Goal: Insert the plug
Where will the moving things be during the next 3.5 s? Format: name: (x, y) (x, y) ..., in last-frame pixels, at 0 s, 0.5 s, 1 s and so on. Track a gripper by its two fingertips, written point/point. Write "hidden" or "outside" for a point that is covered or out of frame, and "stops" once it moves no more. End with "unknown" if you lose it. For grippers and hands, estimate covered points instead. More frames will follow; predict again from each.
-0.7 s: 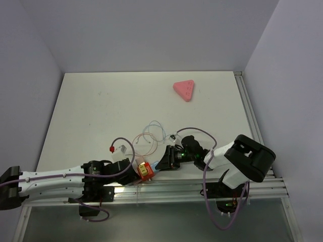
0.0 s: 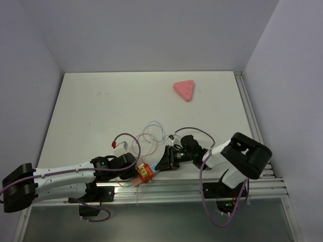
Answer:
red cube socket adapter: (145, 172) (144, 173) (143, 173) (145, 173) (146, 170) (143, 158) (139, 134) (138, 126)
light blue plug: (155, 167) (154, 168) (153, 169) (156, 172) (157, 172) (154, 160) (149, 136) (148, 128)
robot's left gripper: (137, 173)/(137, 173) (137, 173)/(137, 173) (136, 172)/(136, 172) (135, 172)/(138, 171) (127, 171)/(139, 167) (127, 161)/(138, 156) (122, 157)/(132, 152) (126, 154)/(136, 150)
robot's right gripper: (155, 168)/(157, 169) (154, 168)/(157, 169) (152, 170)/(154, 171) (151, 171)/(156, 172) (153, 173)/(157, 174) (152, 164)/(154, 165) (147, 131)/(150, 132) (146, 130)/(155, 134)

